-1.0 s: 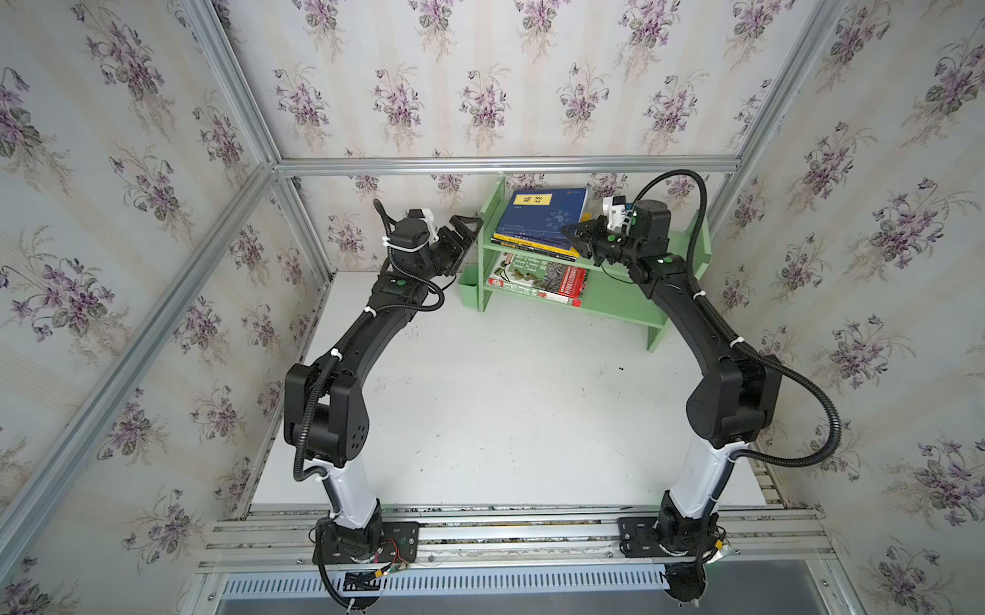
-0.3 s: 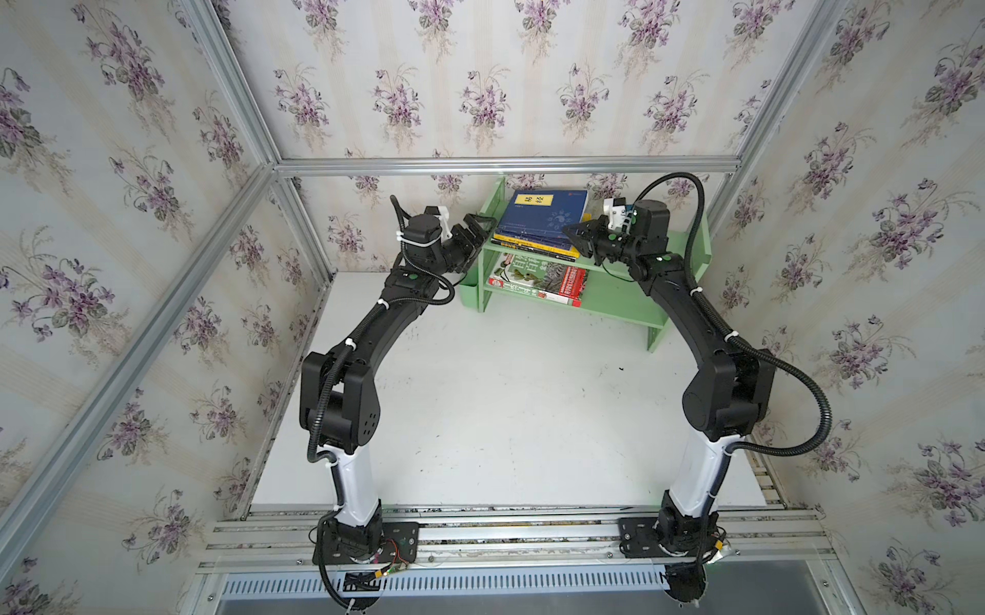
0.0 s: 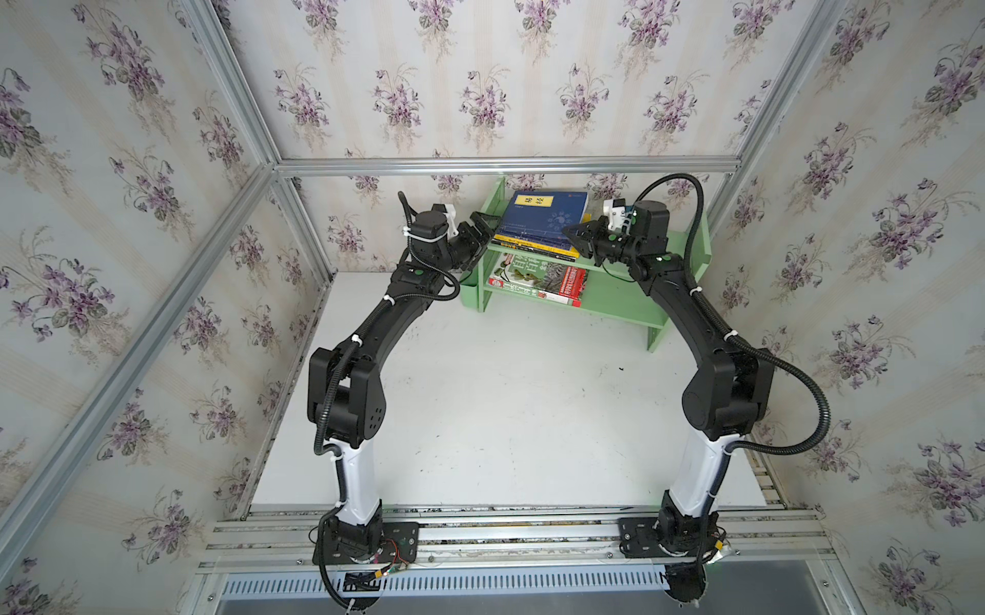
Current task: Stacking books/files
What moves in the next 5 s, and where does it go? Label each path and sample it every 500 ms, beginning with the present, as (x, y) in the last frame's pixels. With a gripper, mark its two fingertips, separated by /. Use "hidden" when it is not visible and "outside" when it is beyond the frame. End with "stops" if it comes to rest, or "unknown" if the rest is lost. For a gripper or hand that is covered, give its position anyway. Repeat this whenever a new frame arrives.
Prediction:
robot's left gripper: (486, 244)/(502, 219) (490, 249)/(507, 222) (494, 251)/(508, 223) (493, 255)/(507, 226) (494, 254)/(508, 225) (494, 254)/(508, 224) (496, 255)/(510, 225) (494, 241)/(511, 215) (428, 310)/(457, 297) (350, 362)/(390, 351) (336, 375)/(377, 361)
robot's right gripper: (563, 230)/(564, 233) (561, 232)/(561, 235) (560, 233)/(561, 236) (561, 232)/(563, 239) (573, 229)/(578, 240) (572, 235)/(575, 240) (571, 235)/(573, 239) (581, 231)/(591, 245) (612, 309)/(641, 329) (629, 352)/(670, 364) (618, 353)/(656, 358)

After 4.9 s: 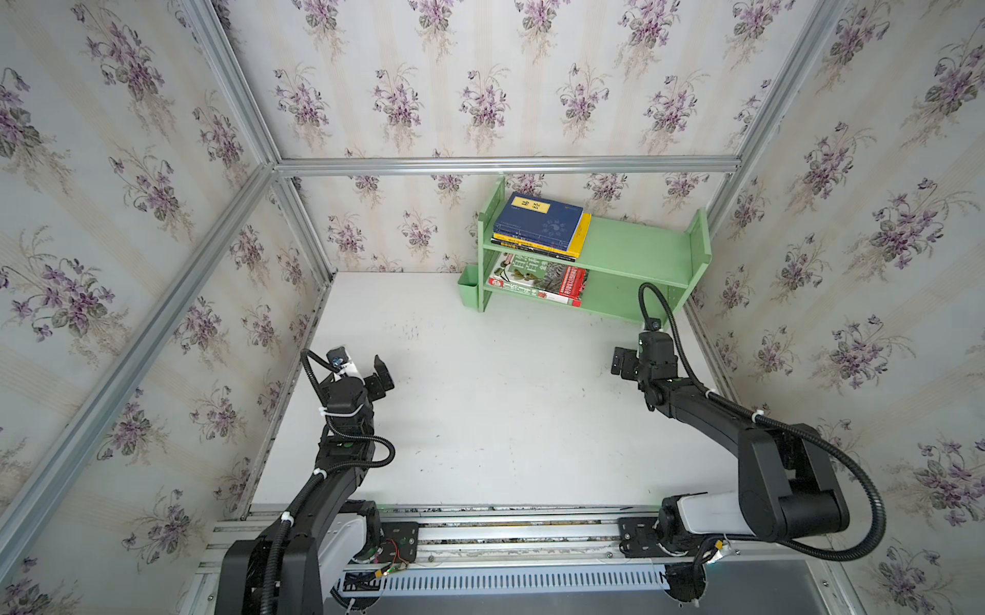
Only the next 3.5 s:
robot's left gripper: (337, 372)/(378, 359) (337, 372)/(376, 357) (361, 360)/(400, 355) stops

